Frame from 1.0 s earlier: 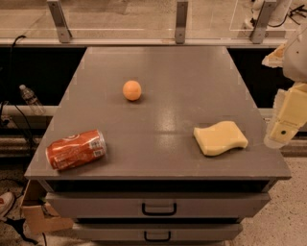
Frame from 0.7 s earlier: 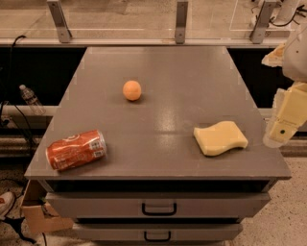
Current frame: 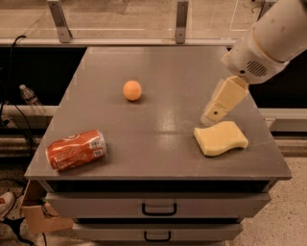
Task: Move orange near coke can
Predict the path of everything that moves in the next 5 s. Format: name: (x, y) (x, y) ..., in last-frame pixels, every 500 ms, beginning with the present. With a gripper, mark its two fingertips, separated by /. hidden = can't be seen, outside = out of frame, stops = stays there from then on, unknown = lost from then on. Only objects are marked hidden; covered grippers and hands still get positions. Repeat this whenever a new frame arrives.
orange fruit: (132, 90) (132, 90) (132, 90) (132, 90) (132, 90) (132, 90) (132, 90) (131, 91) (130, 92) (133, 89) (141, 77)
robot gripper: (205, 122)/(222, 60) (174, 109)/(204, 60) (163, 106)/(192, 60) (146, 112)/(172, 63) (132, 113)/(154, 65) (124, 111)/(144, 65) (120, 109)/(138, 65) (122, 106)/(136, 71) (127, 101)/(133, 85) (129, 97)/(136, 82) (138, 87)/(143, 71)

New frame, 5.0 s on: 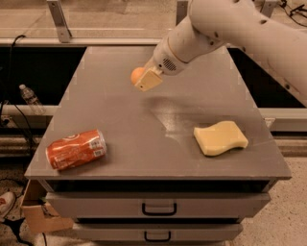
orange fruit: (141, 77) (141, 87) (130, 104) (117, 116) (109, 121) (109, 124) (109, 127) (109, 128) (109, 128) (109, 131) (110, 132)
robot gripper: (138, 87)/(143, 71) (140, 98)/(143, 80) (132, 116)/(130, 95) (121, 128)/(115, 106) (114, 133)/(106, 111) (114, 136)/(106, 114) (114, 138)/(106, 116) (115, 139)/(106, 118) (115, 140)/(106, 118) (116, 145)/(105, 116) (121, 155)/(104, 107)

